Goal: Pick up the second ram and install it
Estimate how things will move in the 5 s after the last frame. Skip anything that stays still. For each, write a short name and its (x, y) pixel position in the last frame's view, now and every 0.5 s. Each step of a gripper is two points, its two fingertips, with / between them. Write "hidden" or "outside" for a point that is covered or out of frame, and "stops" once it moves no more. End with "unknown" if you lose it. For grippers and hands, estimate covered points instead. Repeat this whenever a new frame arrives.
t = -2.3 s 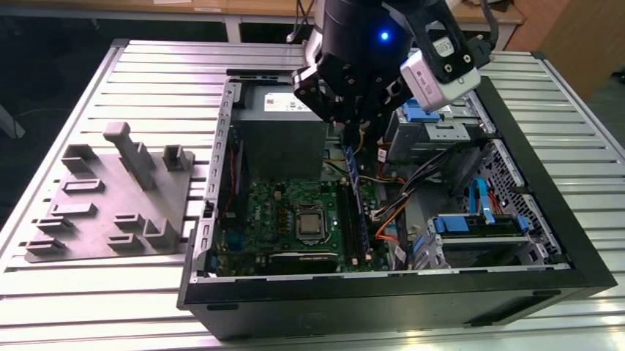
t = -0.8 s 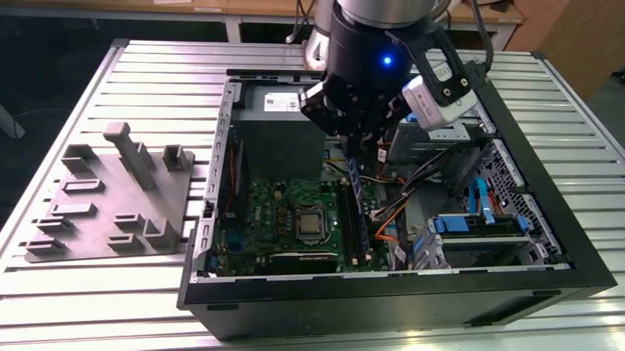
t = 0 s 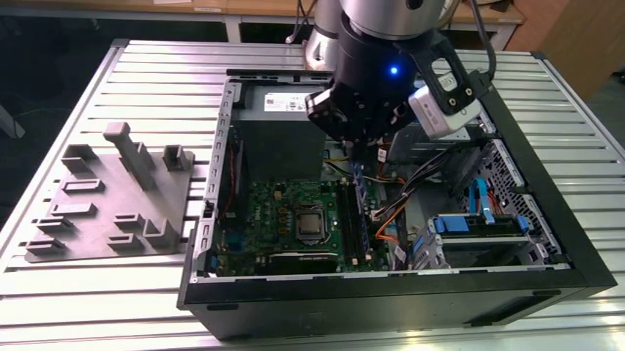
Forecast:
blue RAM stick: (358, 181) (361, 184) (364, 186) (365, 187) (366, 189) (367, 190) (366, 192) (366, 194) (365, 195) stops
gripper: (357, 162)/(356, 162) (360, 165)/(359, 165) (363, 167)/(361, 168) (365, 170)/(364, 170) (366, 173)/(365, 173) (367, 175)/(366, 175) (366, 178)/(365, 178) (365, 180)/(364, 181) (365, 183)/(364, 183) (364, 185)/(363, 186) (363, 188)/(362, 188)

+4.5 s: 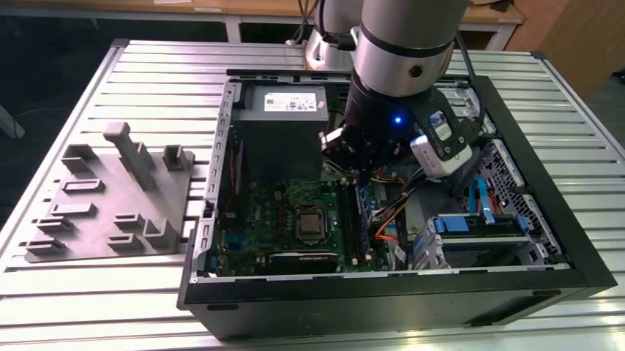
blue RAM stick: (364, 197) (364, 199) (363, 201) (363, 202) (362, 204) (361, 205) stops
gripper: (364, 185)/(363, 186) (363, 188)/(362, 188) (363, 191)/(362, 191) (362, 192)/(361, 192) (362, 194)/(361, 194) (361, 196)/(360, 196) (361, 198)/(360, 198) stops

